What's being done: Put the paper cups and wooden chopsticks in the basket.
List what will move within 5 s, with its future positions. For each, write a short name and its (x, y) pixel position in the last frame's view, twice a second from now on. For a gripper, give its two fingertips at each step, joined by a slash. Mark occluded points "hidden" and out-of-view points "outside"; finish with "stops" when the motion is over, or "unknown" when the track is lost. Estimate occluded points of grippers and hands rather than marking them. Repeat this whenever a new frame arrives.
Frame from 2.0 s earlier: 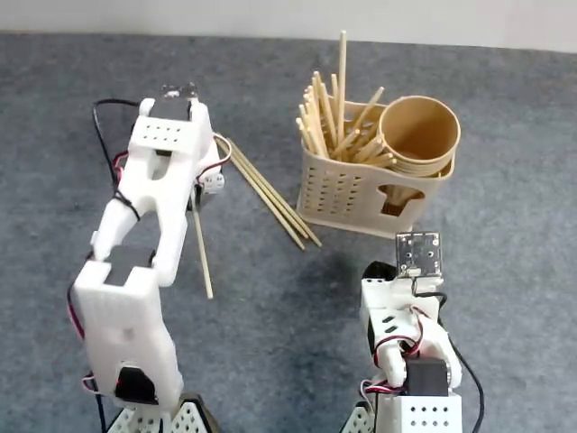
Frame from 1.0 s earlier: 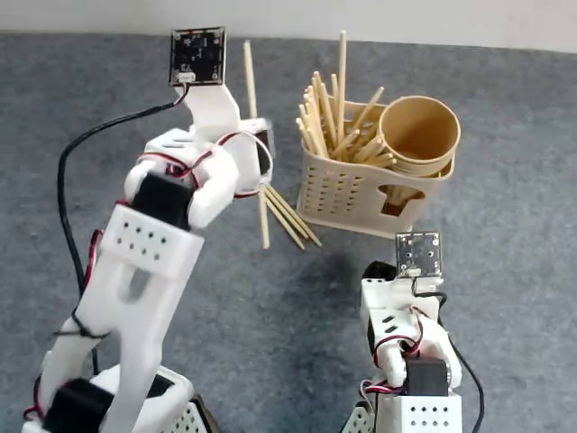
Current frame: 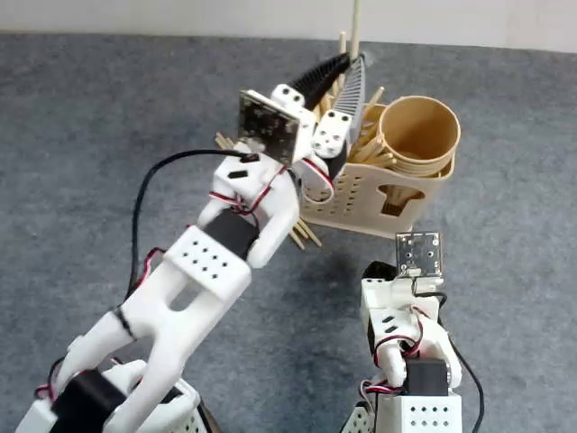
wooden chopstick: (352, 79) (357, 104) (347, 115) (338, 115) stops
wooden chopstick: (260, 193) (260, 193) (260, 193) (260, 193) (260, 193) (260, 193) (260, 193) (260, 193) (241, 195) (218, 210) (195, 226)
wooden chopstick: (262, 186) (262, 186) (262, 186) (262, 186) (262, 186) (262, 186) (262, 186) (262, 186) (250, 207) (226, 225) (202, 244)
wooden chopstick: (274, 192) (274, 192) (274, 192) (274, 192) (274, 192) (274, 192) (274, 192) (274, 192) (250, 203) (226, 221) (202, 240)
left gripper: (349, 56)/(362, 55) (348, 93)/(367, 96) (313, 97)/(327, 99) (231, 124)/(244, 123) (214, 169)/(236, 162) (233, 189)/(259, 177) (237, 192)/(263, 179) (239, 193)/(265, 181) (234, 192)/(247, 188) (211, 211)/(223, 207) (188, 231)/(199, 227)

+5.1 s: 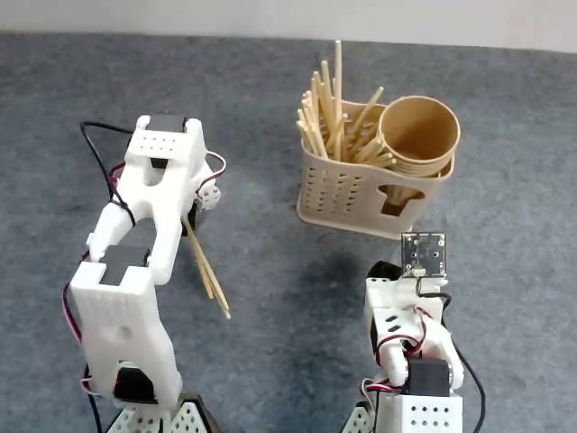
wooden chopstick: (190, 229) (193, 255) (196, 252) (206, 249) (191, 248) (188, 255) (187, 259) (183, 260) (174, 255) (172, 253) (168, 252)
wooden chopstick: (197, 248) (197, 261) (203, 259) (213, 253) (200, 253) (196, 258) (195, 262) (191, 263) (181, 259) stops
wooden chopstick: (197, 244) (200, 242) (201, 242) (210, 237) (196, 238) (192, 243) (192, 246) (191, 245) (184, 241) stops
left gripper: (184, 235)/(195, 231) (182, 244)/(206, 239) (185, 240)/(215, 235) (198, 233)/(212, 229) (184, 230)/(197, 227) (181, 233)/(193, 230) (182, 235)/(194, 232) (180, 234)/(194, 231) (171, 228)/(188, 227) (158, 226)/(177, 224) (152, 226)/(167, 226)

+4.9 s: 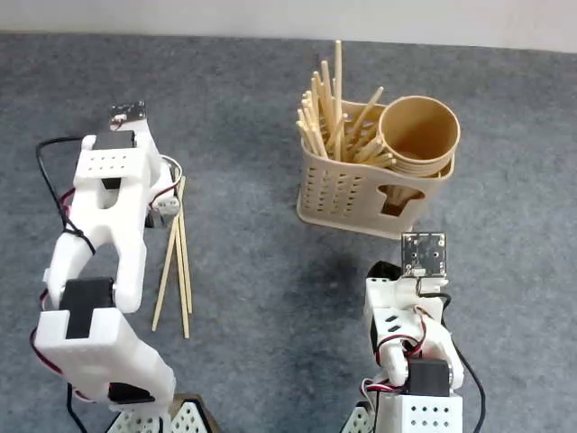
wooden chopstick: (169, 253) (167, 248) (167, 247) (171, 227) (201, 158) (278, 66) (335, 57) (332, 96) (330, 136) (330, 144) (330, 144)
left gripper: (150, 226)/(166, 226) (161, 226)/(172, 226) (163, 228)/(172, 228) (164, 193)/(172, 192) (193, 119)/(202, 118) (273, 37)/(283, 36) (313, 13)/(325, 13) (277, 47)/(290, 47) (240, 80)/(256, 80) (168, 173)/(184, 172) (160, 220)/(178, 218)

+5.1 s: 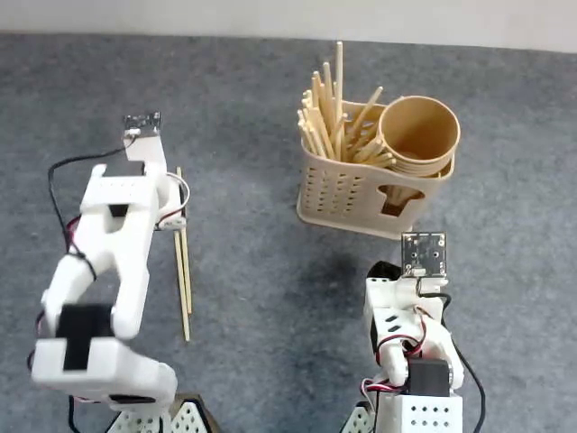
wooden chopstick: (339, 116) (339, 116) (339, 116) (339, 116) (339, 116) (339, 116) (339, 116) (338, 124) stops
wooden chopstick: (179, 261) (179, 261) (183, 261) (185, 258) (179, 226) (209, 124) (275, 38) (309, 96) (330, 137) stops
left gripper: (162, 226)/(180, 225) (164, 228)/(181, 228) (174, 235)/(186, 235) (177, 233)/(186, 232) (170, 192)/(178, 191) (200, 96)/(211, 94) (252, 0)/(264, 0) (286, 43)/(306, 44) (305, 81)/(334, 83) (248, 101)/(288, 102) (197, 165)/(223, 165)

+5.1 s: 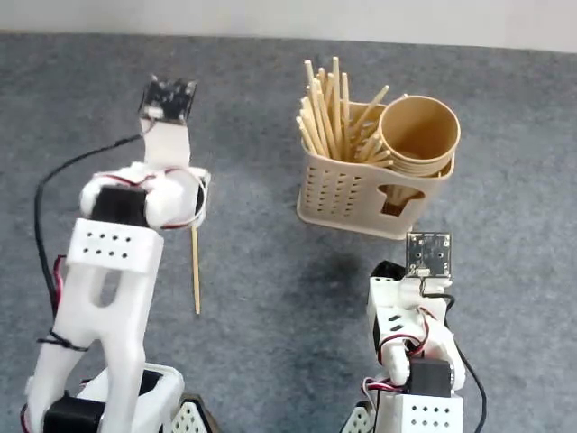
wooden chopstick: (195, 241) (195, 241) (191, 242) (185, 241) (176, 222) (213, 160) (262, 88) (330, 75) (356, 84) (341, 130) (334, 135)
left gripper: (188, 180)/(209, 180) (184, 216)/(203, 218) (184, 224)/(201, 226) (183, 223)/(194, 224) (175, 203)/(183, 204) (212, 137)/(222, 138) (260, 62)/(272, 63) (330, 46)/(342, 49) (357, 50)/(370, 53) (339, 74)/(358, 77) (304, 89)/(313, 90)

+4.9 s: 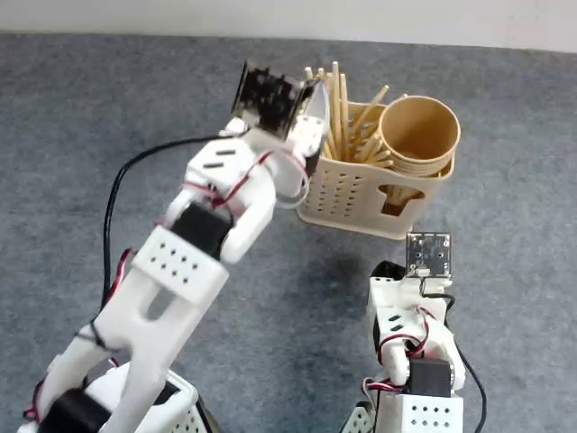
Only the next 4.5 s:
left gripper: (315, 79)/(324, 80) (262, 129)/(269, 130) (216, 169)/(222, 170) (184, 179)/(189, 180) (173, 243)/(179, 243) (172, 293)/(179, 293) (172, 303)/(179, 303) stops
right gripper: (407, 270)/(414, 270) (407, 270)/(414, 270) (407, 270)/(414, 270) (407, 270)/(414, 270) (407, 270)/(414, 270) (406, 272)/(413, 272) (403, 284)/(410, 284) (400, 299)/(407, 299) (398, 310)/(405, 310) (398, 310)/(405, 310)

